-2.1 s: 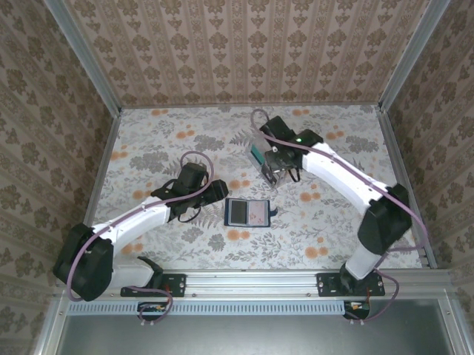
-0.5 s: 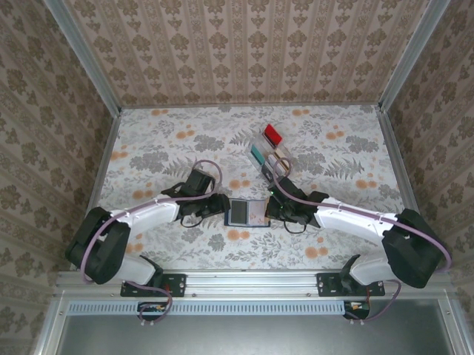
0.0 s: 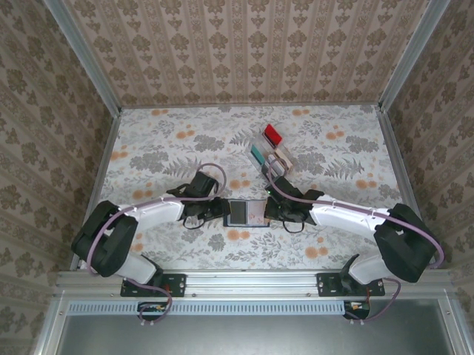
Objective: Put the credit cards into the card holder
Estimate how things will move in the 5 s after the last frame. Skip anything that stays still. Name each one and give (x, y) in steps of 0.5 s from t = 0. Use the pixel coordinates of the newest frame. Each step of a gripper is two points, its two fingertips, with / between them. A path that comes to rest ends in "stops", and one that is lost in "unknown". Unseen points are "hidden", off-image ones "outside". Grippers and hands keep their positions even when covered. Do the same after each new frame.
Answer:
orange credit card: (267, 209) (265, 207) (261, 206) (257, 204) (254, 205) (253, 207) (251, 208) (249, 208) (247, 209) (245, 211) (243, 212)
robot's right gripper: (271, 211)/(271, 211) (267, 210)/(267, 210) (262, 204)/(263, 204) (258, 205)/(258, 205) (271, 201)/(271, 201) (258, 207)/(259, 207) (254, 209)/(254, 209) (252, 209)/(252, 209) (251, 212)/(251, 212) (245, 212)/(245, 212) (245, 213)/(250, 215)

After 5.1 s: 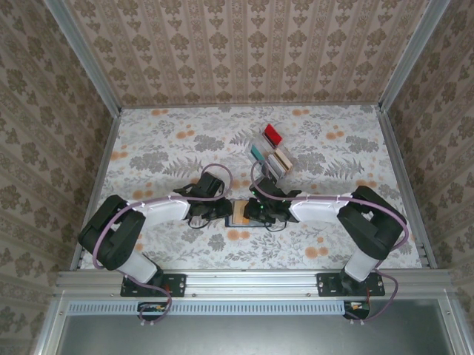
robot's left gripper: (224, 213)/(230, 211) (224, 212)/(230, 211) (224, 212)/(230, 211) (223, 209)/(230, 208) (222, 201)/(231, 199) (217, 197)/(227, 194) stops
robot's right gripper: (246, 214)/(250, 215) (242, 215)/(245, 216) (241, 215)/(242, 215) (251, 197)/(256, 197) (288, 159)/(297, 159) (271, 167)/(277, 165) (274, 167)/(281, 164) (276, 165)/(280, 162) stops

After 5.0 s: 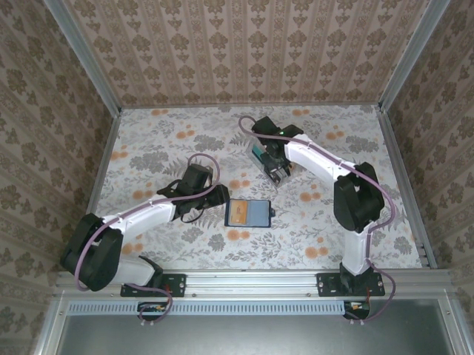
dark blue card holder: (248, 213) (248, 213) (248, 213) (248, 213) (248, 213) (248, 213) (248, 213) (241, 212) (237, 211) (233, 209) (233, 209)
orange credit card: (238, 212) (238, 212) (238, 212) (238, 212) (238, 212) (238, 212) (238, 212) (232, 211) (228, 208) (224, 205) (224, 205)
white credit card: hidden (276, 175) (276, 175) (273, 180) (265, 189) (255, 199) (249, 205) (245, 209) (242, 208) (238, 208) (237, 207)
robot's left gripper: (215, 198)/(226, 195) (218, 196)/(228, 193) (223, 191)/(234, 187) (229, 186)/(239, 181) (230, 187)/(239, 182) (232, 197)/(239, 193) (239, 204)/(244, 201) (241, 206)/(245, 205) (240, 205)/(241, 205) (236, 202)/(238, 201) (223, 201)/(227, 199)
robot's right gripper: (279, 163)/(279, 163) (279, 162)/(279, 162) (278, 164)/(278, 164) (275, 175)/(275, 175) (261, 189)/(261, 189) (254, 204)/(254, 204) (253, 207)/(253, 207) (249, 208)/(252, 208) (247, 211)/(249, 211) (243, 208)/(245, 209) (244, 207)/(248, 208)

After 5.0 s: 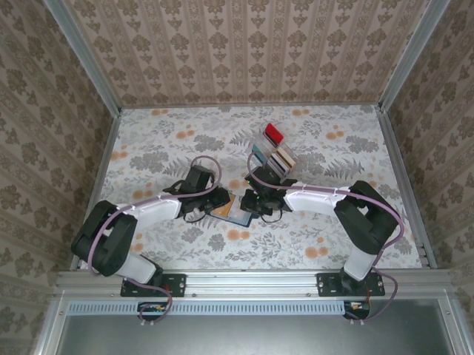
dark blue card holder: (233, 209) (233, 209) (233, 209) (233, 209) (233, 209) (233, 209) (241, 212) stops
orange credit card: (224, 205) (224, 205) (224, 205) (224, 205) (224, 205) (224, 205) (232, 208) stops
robot's left gripper: (223, 201)/(228, 199) (229, 206)/(236, 203) (229, 206)/(238, 203) (231, 207)/(239, 205) (232, 205)/(239, 204) (235, 204)/(235, 204) (228, 198)/(228, 198) (236, 201)/(236, 201) (239, 205)/(239, 205) (237, 204)/(237, 204) (238, 208)/(238, 208)
robot's right gripper: (244, 207)/(248, 208) (247, 211)/(249, 211) (247, 210)/(248, 211) (246, 209)/(246, 209) (246, 209)/(247, 209) (246, 209)/(247, 209) (255, 212)/(256, 212) (267, 210)/(274, 211) (271, 214)/(275, 215) stops

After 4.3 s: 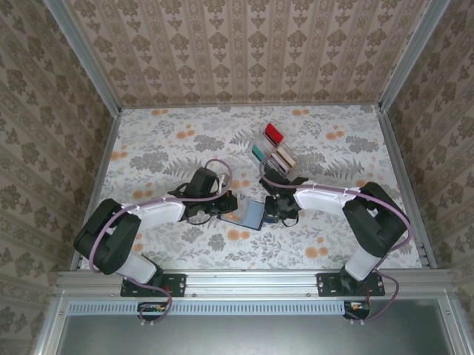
white credit card: (240, 206) (242, 208) (243, 209) (245, 210) (245, 211) (242, 206) (244, 209) (246, 210) (247, 212) stops
robot's left gripper: (238, 205)/(238, 205) (236, 206)/(236, 206) (240, 208)/(240, 208) (241, 211)/(241, 211) (242, 211)/(242, 211) (238, 205)/(239, 205) (242, 208)/(242, 208) (241, 211)/(241, 211) (245, 212)/(245, 212) (243, 214)/(244, 214) (242, 215)/(243, 215)

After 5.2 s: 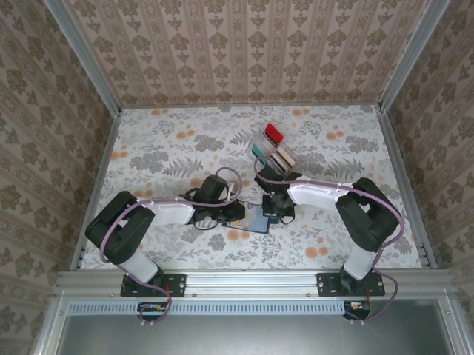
dark blue card holder: (248, 217) (245, 219) (246, 220) (244, 221) (244, 221) (242, 222) (243, 223) (245, 224) (242, 223) (237, 221) (235, 220)
orange credit card: (238, 214) (235, 217) (236, 218) (234, 218) (235, 219) (233, 219) (233, 220) (235, 222) (234, 221) (228, 218) (226, 217)
white credit card: (248, 214) (248, 217) (249, 218) (248, 219) (249, 221) (248, 222) (249, 223) (253, 225) (252, 225) (246, 224) (244, 223)
robot's left gripper: (244, 216)/(245, 215) (243, 217)/(249, 217) (242, 219)/(246, 219) (240, 219)/(248, 219) (240, 220)/(249, 221) (236, 220)/(248, 221) (238, 222)/(247, 224) (246, 222)/(254, 223) (248, 224)/(256, 224) (234, 219)/(245, 219) (225, 204)/(239, 203)
robot's right gripper: (272, 215)/(273, 215) (271, 215)/(273, 215) (271, 215)/(273, 215) (271, 215)/(272, 215) (271, 215)/(272, 215) (271, 215)/(272, 215) (270, 215)/(271, 215) (270, 215)/(271, 215) (269, 215)/(270, 215) (268, 214)/(269, 214) (258, 198)/(262, 198)

